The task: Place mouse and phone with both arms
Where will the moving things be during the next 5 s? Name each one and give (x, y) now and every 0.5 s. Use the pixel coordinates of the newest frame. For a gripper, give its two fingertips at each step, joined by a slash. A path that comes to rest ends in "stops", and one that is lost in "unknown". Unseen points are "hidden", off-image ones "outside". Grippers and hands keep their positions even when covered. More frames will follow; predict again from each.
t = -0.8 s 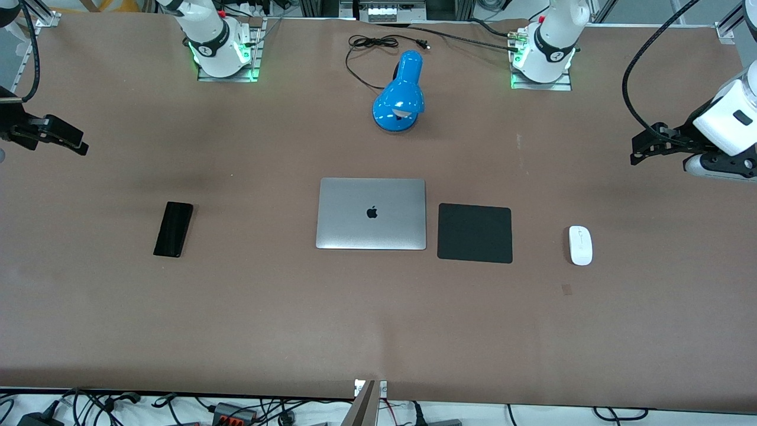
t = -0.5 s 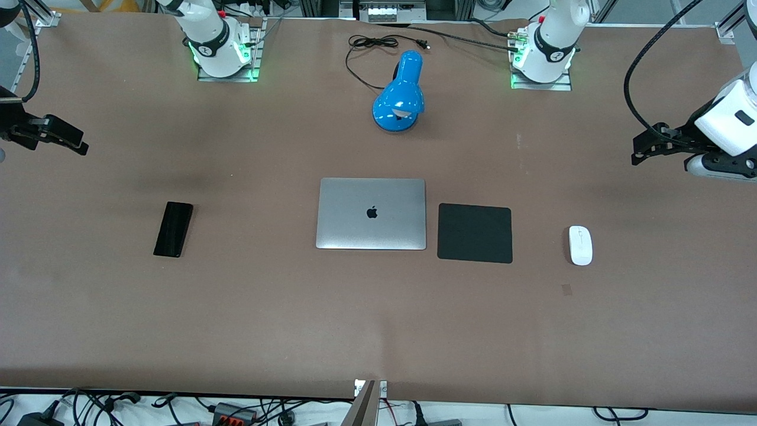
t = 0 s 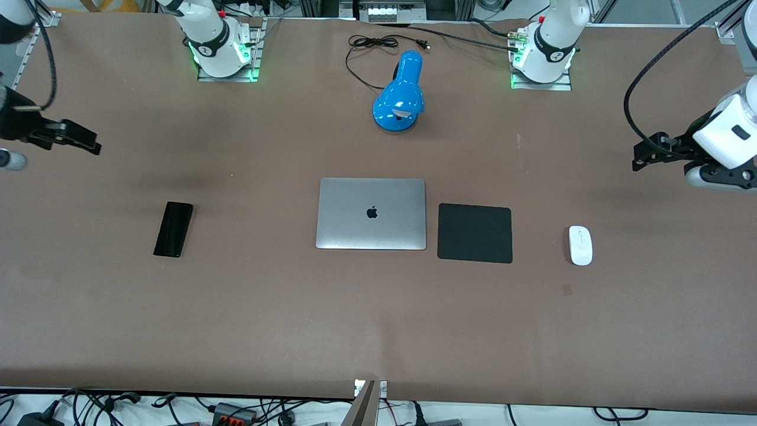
black smartphone: (174, 230) (174, 230) (174, 230) (174, 230) (174, 230) (174, 230) (173, 231) (198, 226) (262, 221) (277, 220) (280, 220)
white computer mouse: (581, 245) (581, 245) (581, 245) (581, 245) (581, 245) (584, 248) (603, 241) (559, 229) hidden hidden hidden
robot's left gripper: (635, 167)/(682, 171) (612, 184)/(653, 189) (581, 234)/(615, 237) (573, 246)/(604, 250) (570, 251)/(599, 255) (573, 255)/(593, 258) (591, 249)/(614, 253) (549, 238)/(574, 242) (475, 240)/(497, 242) (464, 246)/(484, 246) (464, 249)/(496, 250)
robot's right gripper: (53, 146)/(97, 150) (106, 192)/(142, 195) (144, 218)/(174, 221) (155, 226)/(184, 228) (155, 227)/(184, 229) (159, 228)/(188, 229) (162, 230)/(185, 231) (184, 226)/(210, 225) (252, 218)/(277, 218) (264, 219)/(288, 219) (272, 218)/(296, 219)

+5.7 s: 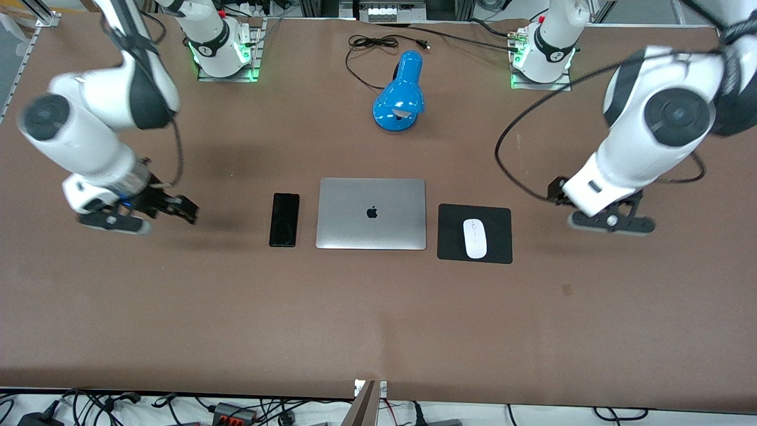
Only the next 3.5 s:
robot's left gripper: (557, 203)/(601, 207) (596, 171)/(644, 173) (610, 162)/(656, 162) (610, 147)/(657, 149) stops
robot's right gripper: (157, 216)/(192, 221) (59, 171)/(103, 177) (45, 151)/(90, 159) (42, 161)/(88, 167) stops

